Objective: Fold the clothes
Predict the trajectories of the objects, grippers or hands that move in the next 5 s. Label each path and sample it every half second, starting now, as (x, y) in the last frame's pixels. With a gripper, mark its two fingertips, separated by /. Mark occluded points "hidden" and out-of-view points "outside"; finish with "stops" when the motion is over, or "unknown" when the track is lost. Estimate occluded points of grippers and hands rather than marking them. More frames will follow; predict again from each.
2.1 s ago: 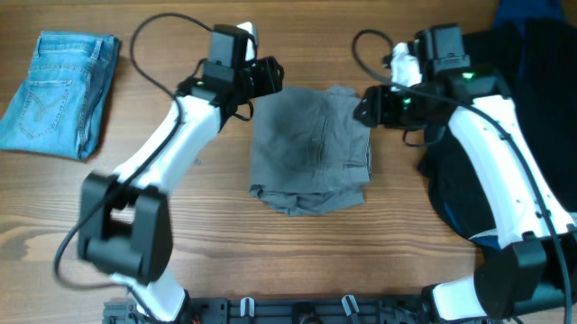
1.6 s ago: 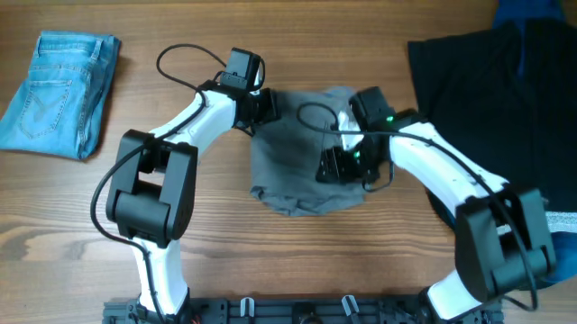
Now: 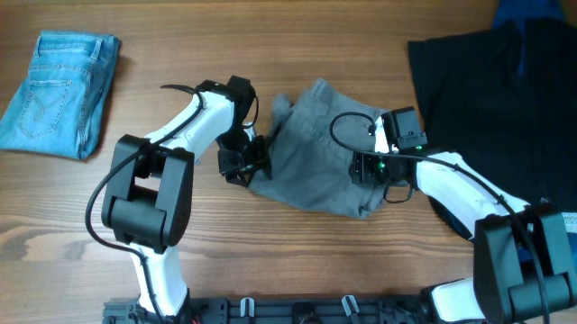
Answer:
folded grey shorts: (320, 150) (328, 147) (334, 145) (329, 136) (205, 91) (91, 61) (77, 70) (85, 76) stops
robot's left gripper: (251, 180)/(273, 173) (252, 147)/(288, 135) (282, 134)/(314, 123) (312, 115)/(315, 115) (180, 64)/(181, 63) (38, 47)/(38, 46) (4, 81)/(20, 66) (60, 92)/(86, 67) (202, 142)/(224, 132) (218, 166)/(218, 166) (208, 165)/(209, 165)
robot's right gripper: (348, 171)/(375, 173) (364, 156)/(392, 158) (363, 158)/(392, 160) (363, 161)/(391, 163) (365, 156)/(394, 158) (367, 164)/(397, 167) (367, 164)/(397, 167) (360, 158)/(393, 160) (373, 163)/(378, 163) stops

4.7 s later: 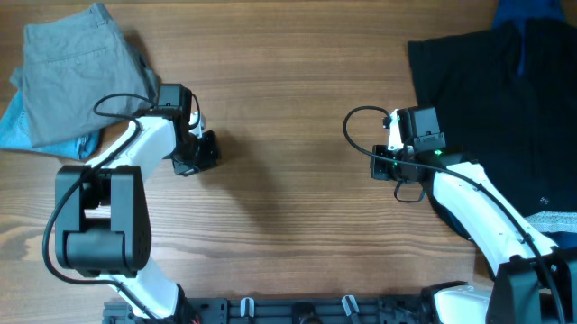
robot's left gripper: (215, 166)/(215, 166) (205, 164)/(205, 164) (162, 167)/(162, 166) (105, 197)/(105, 197) (74, 230)/(74, 230) (64, 221)/(64, 221) (28, 167)/(32, 155) (5, 163)/(12, 147) (16, 168)/(30, 126) (166, 125)/(201, 105) (174, 199)/(219, 187)
robot's right gripper: (372, 163)/(380, 164) (372, 165)/(380, 165) (372, 165)/(380, 166) (372, 165)/(381, 166) (372, 165)/(382, 166) (371, 165)/(383, 165) (371, 166)/(383, 167) (371, 167)/(383, 168) (366, 164)/(387, 166) (368, 154)/(396, 159) (392, 165)/(432, 175)

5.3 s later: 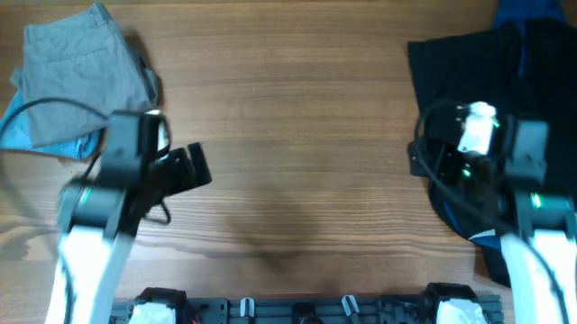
robot's left gripper: (156, 175)/(204, 161) (143, 194)/(192, 182) (143, 194)/(192, 182) (143, 194)/(192, 182) (143, 194)/(192, 183) (143, 194)/(192, 183) (143, 194)/(192, 182) (143, 194)/(192, 183) (129, 186)/(175, 173) (147, 174)/(193, 171) (148, 174)/(194, 171)
robot's right gripper: (411, 146)/(455, 153) (425, 169)/(473, 177) (424, 169)/(471, 179) (431, 170)/(482, 175) (414, 165)/(470, 153) (397, 173)/(447, 161) stops

